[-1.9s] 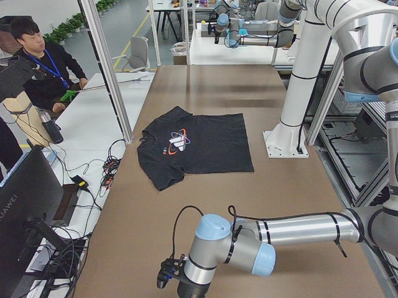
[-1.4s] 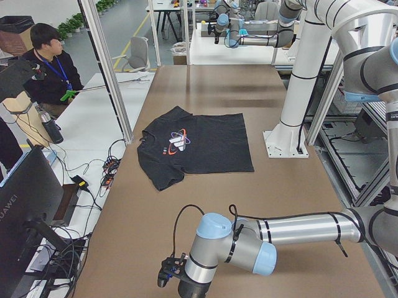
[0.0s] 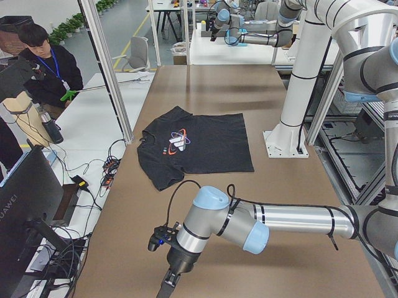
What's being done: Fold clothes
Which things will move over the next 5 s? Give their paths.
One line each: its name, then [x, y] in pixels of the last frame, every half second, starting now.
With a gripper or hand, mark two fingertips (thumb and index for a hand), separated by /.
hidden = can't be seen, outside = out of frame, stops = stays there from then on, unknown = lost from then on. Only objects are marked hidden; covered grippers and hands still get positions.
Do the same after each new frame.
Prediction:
left gripper: [157, 297]/[161, 297] [142, 282]/[145, 284] [126, 260]/[129, 265] [120, 232]/[123, 238] [131, 212]/[134, 217] [141, 195]/[143, 200] [146, 192]/[149, 196] [151, 189]/[154, 193] [152, 187]/[154, 189] [154, 172]/[156, 174] [155, 157]/[157, 159]
right gripper: [211, 41]/[213, 41] [208, 42]/[211, 42] [202, 48]/[205, 48] [193, 62]/[196, 62] [187, 78]/[191, 78] [183, 91]/[187, 90] [183, 92]/[187, 92] [183, 94]/[187, 93] stops

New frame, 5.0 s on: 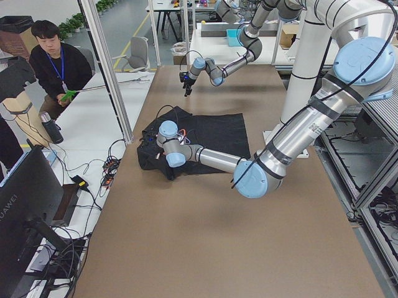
left gripper: [155, 157]/[157, 158] [161, 150]/[163, 151] [166, 143]/[168, 144] [168, 138]/[171, 140] [168, 136]/[171, 139] stops
right gripper: [185, 96]/[188, 95] [185, 96]/[189, 95] [185, 97]/[189, 95] [185, 98]/[188, 97] [183, 99]/[187, 98] [181, 101]/[185, 101] [179, 104]/[183, 104] [178, 107]/[180, 107] [175, 108]/[177, 109] [170, 110]/[172, 110] [167, 113]/[169, 114]

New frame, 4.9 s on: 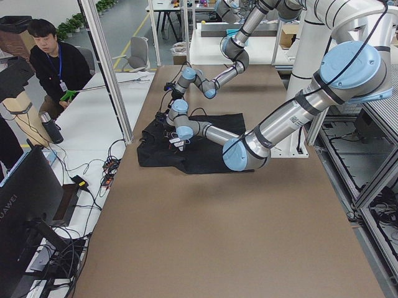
left gripper: [165, 136]/[169, 139] [165, 137]/[169, 140] [168, 139]/[171, 142] [175, 141]/[178, 144] [183, 143]/[186, 146] [207, 152]/[210, 155] [239, 163]/[242, 166] [256, 171]/[259, 174] [255, 173]/[259, 176] [254, 172]/[256, 174] [253, 170]/[255, 172]
right gripper: [167, 111]/[169, 112] [170, 119]/[172, 120] [175, 123]/[177, 123] [185, 117]/[187, 117] [194, 112]/[197, 111] [211, 110]/[214, 109] [230, 110]/[233, 109] [237, 109]/[240, 107] stops
hand on the left: [65, 102]/[67, 106] [65, 103]/[67, 106] [65, 103]/[67, 106] [65, 103]/[67, 106] [65, 103]/[67, 106] [65, 103]/[67, 106] [65, 103]/[67, 106] [65, 103]/[67, 106] [65, 103]/[67, 106] [65, 103]/[67, 106] [60, 93]/[61, 95]

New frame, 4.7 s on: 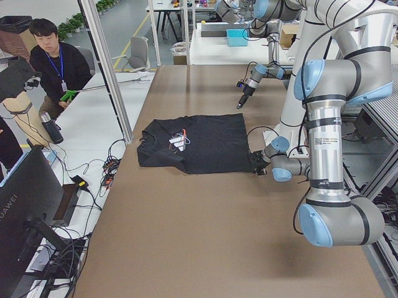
black printed T-shirt: [195, 144] [195, 144] [195, 144] [195, 144] [195, 144] [195, 144] [195, 144] [193, 142] [192, 141] [194, 141] [208, 142]
left gripper: [254, 172]/[256, 173] [253, 170]/[255, 171] [253, 167]/[254, 168] [252, 165]/[254, 166] [252, 165]/[254, 166] [252, 165]/[254, 166] [250, 162]/[252, 164] [244, 155]/[246, 156] [238, 147]/[240, 148] [236, 140]/[238, 142] [251, 137]/[253, 138]
right gripper: [237, 109]/[240, 107] [238, 110]/[241, 109] [240, 112]/[242, 111] [241, 113]/[243, 113] [242, 113]/[244, 114] [243, 113]/[244, 114] [242, 112]/[243, 112] [237, 106]/[239, 107] [233, 101]/[234, 102] [232, 96]/[234, 97] [249, 93]/[251, 93]
hand on the left: [65, 103]/[67, 106] [58, 89]/[59, 90] [52, 75]/[50, 73] [46, 60]/[42, 56] [46, 59]/[42, 55] [47, 60]/[43, 56] [49, 64]/[45, 60] [53, 76]/[51, 76] [57, 88]/[58, 91] [61, 99]/[63, 104] [61, 99]/[63, 104]

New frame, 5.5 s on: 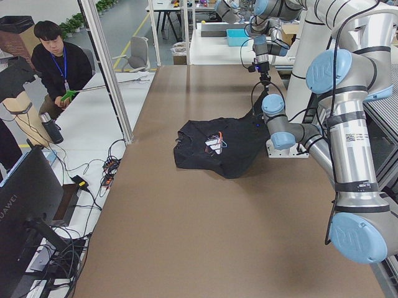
black printed T-shirt: [223, 143] [216, 144] [209, 145] [206, 146] [204, 146] stops
left gripper: [266, 134]/[268, 135] [244, 140]/[246, 141] [222, 146]/[224, 147] [205, 151]/[207, 152] [189, 155]/[192, 157] [178, 157]/[181, 160] [182, 154]/[184, 158] [192, 162]/[195, 165] [207, 178]/[210, 181] [216, 186]/[219, 189] [216, 184]/[218, 186]
right gripper: [266, 90]/[267, 90] [246, 91]/[248, 91] [227, 92]/[229, 92] [216, 97]/[218, 96] [206, 102]/[209, 102] [199, 106]/[201, 105] [199, 105]/[201, 104] [200, 104]/[202, 104] stops
hand on the left: [62, 99]/[63, 104] [62, 99]/[63, 104] [62, 99]/[63, 104] [57, 86]/[57, 89] [52, 71]/[50, 71] [48, 60]/[44, 57] [48, 60]/[45, 57] [49, 64]/[47, 61] [52, 70]/[51, 69] [53, 71]/[51, 70] [49, 65]/[47, 62]

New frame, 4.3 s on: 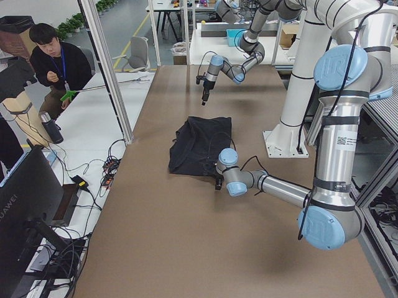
black printed T-shirt: [202, 148] [201, 148] [201, 148] [200, 148] [191, 148] [180, 148] [177, 151] stops
left gripper: [216, 187]/[219, 190] [216, 185]/[218, 187] [215, 182]/[218, 184] [215, 180]/[217, 181] [184, 171]/[186, 173] [150, 162]/[152, 164] [129, 159]/[131, 162] [119, 160]/[121, 164] [120, 162]/[123, 167] [122, 165]/[125, 169] [123, 168]/[126, 171]
right gripper: [202, 105]/[205, 104] [202, 105]/[205, 105] [203, 105]/[205, 105] [203, 106]/[205, 105] [203, 106]/[205, 105] [203, 106]/[205, 105] [200, 109]/[203, 108] [196, 114]/[199, 113] [189, 122]/[193, 120] [193, 126]/[196, 125] [196, 129]/[199, 128]
hand on the left: [54, 74]/[53, 73] [51, 67]/[49, 65] [47, 61]/[45, 58] [44, 55]/[41, 50] [43, 53]/[40, 49] [42, 53]/[39, 48] [43, 55]/[40, 51] [45, 58]/[42, 55] [50, 60]/[45, 56] [49, 60]/[44, 56] [50, 64]/[45, 62]

